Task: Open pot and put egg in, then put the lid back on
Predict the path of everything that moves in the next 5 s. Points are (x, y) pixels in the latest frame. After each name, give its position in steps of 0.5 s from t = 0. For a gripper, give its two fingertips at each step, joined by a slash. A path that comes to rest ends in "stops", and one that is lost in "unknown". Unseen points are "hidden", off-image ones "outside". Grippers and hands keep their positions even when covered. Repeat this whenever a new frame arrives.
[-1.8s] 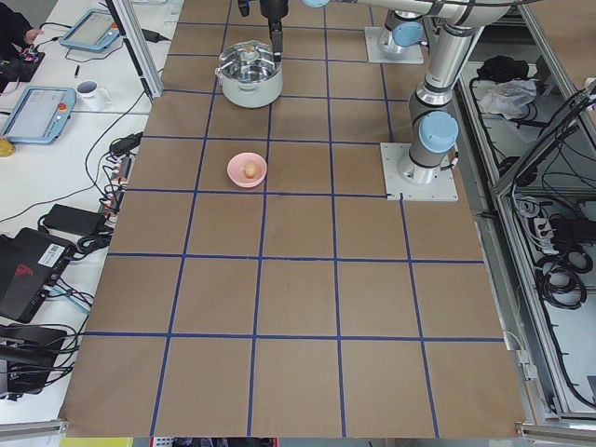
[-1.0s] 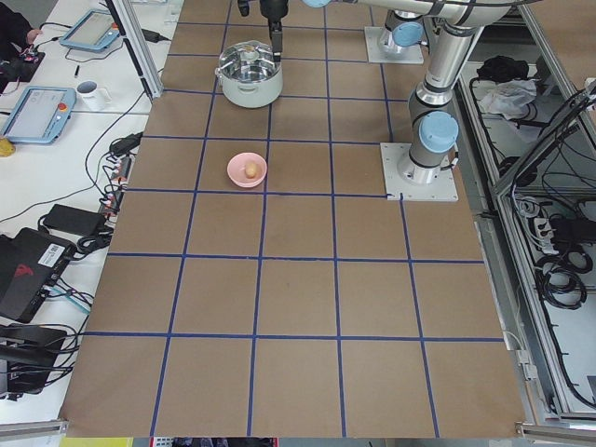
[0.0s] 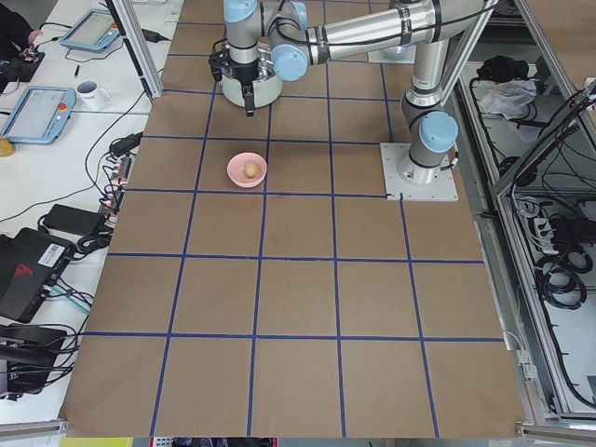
glass pot lid: (250, 61) (250, 61) (250, 61) (250, 61) (250, 61) (250, 57) (252, 50) (253, 43) (258, 24) (263, 6) (266, 1)
robot's left gripper: (250, 116)/(247, 97) (251, 134)/(248, 115) (246, 150)/(243, 130) (243, 169)/(241, 149) (243, 180)/(242, 160) (247, 182)/(246, 162) (248, 183)/(248, 163) (249, 183)/(249, 164) (249, 183)/(248, 165) (249, 180)/(249, 170) (250, 179)/(250, 170)
robot's right gripper: (268, 1)/outside (261, 1)/outside (252, 19)/(257, 7) (244, 42)/(251, 32) (246, 56)/(252, 45) (246, 58)/(251, 49) (247, 55)/(250, 49) (251, 37)/(254, 31) (256, 5)/outside outside outside

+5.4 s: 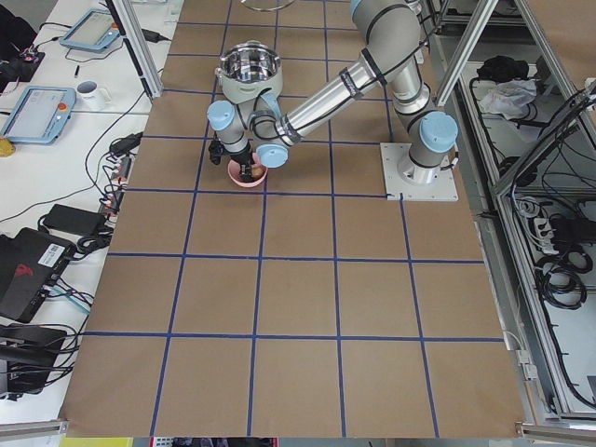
brown egg: (255, 171) (257, 170) (257, 169) (256, 168) (254, 137) (252, 96) (249, 67) (246, 72) (245, 75) (243, 73) (240, 70)
glass pot lid: (267, 1) (268, 1) (269, 1) (269, 1) (269, 1) (270, 1) (270, 1) (270, 1) (270, 1) (264, 5) (257, 9)
robot's left gripper: (252, 182)/(252, 165) (257, 182)/(257, 164) (257, 180)/(257, 167) (257, 178)/(257, 168) (253, 159)/(253, 148) (255, 104)/(253, 93) (246, 67)/(245, 56) (242, 69)/(242, 59) (244, 79)/(243, 67) (255, 66)/(253, 47) (277, 55)/(275, 35)

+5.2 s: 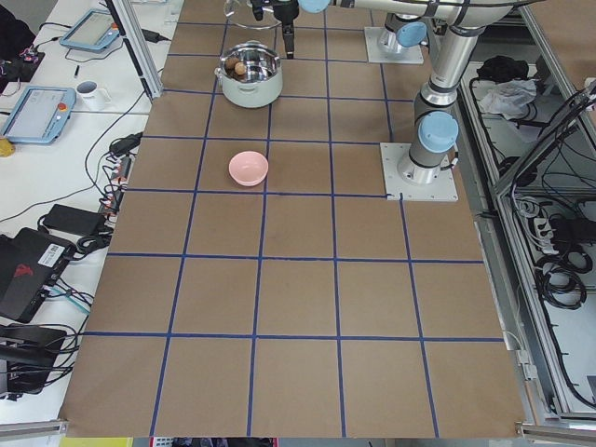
glass pot lid: (254, 11) (253, 30) (251, 48) (250, 58) stops
robot's right gripper: (255, 4)/outside (247, 32)/(249, 26) (248, 49)/(250, 43) (249, 54)/(251, 48) stops

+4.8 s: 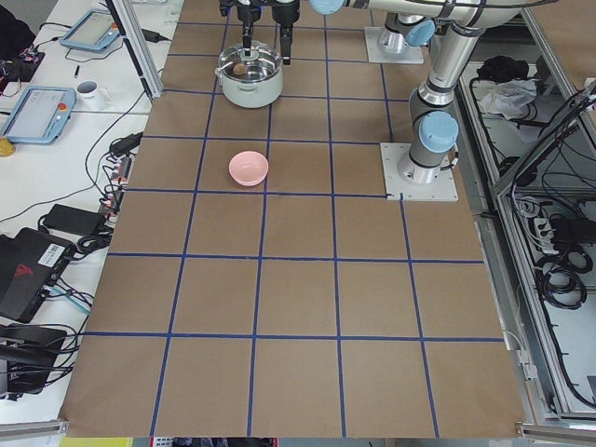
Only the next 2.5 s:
robot's right gripper: (248, 57)/(249, 50) (247, 57)/(249, 48) (254, 40)/(256, 28) (264, 10)/outside outside outside

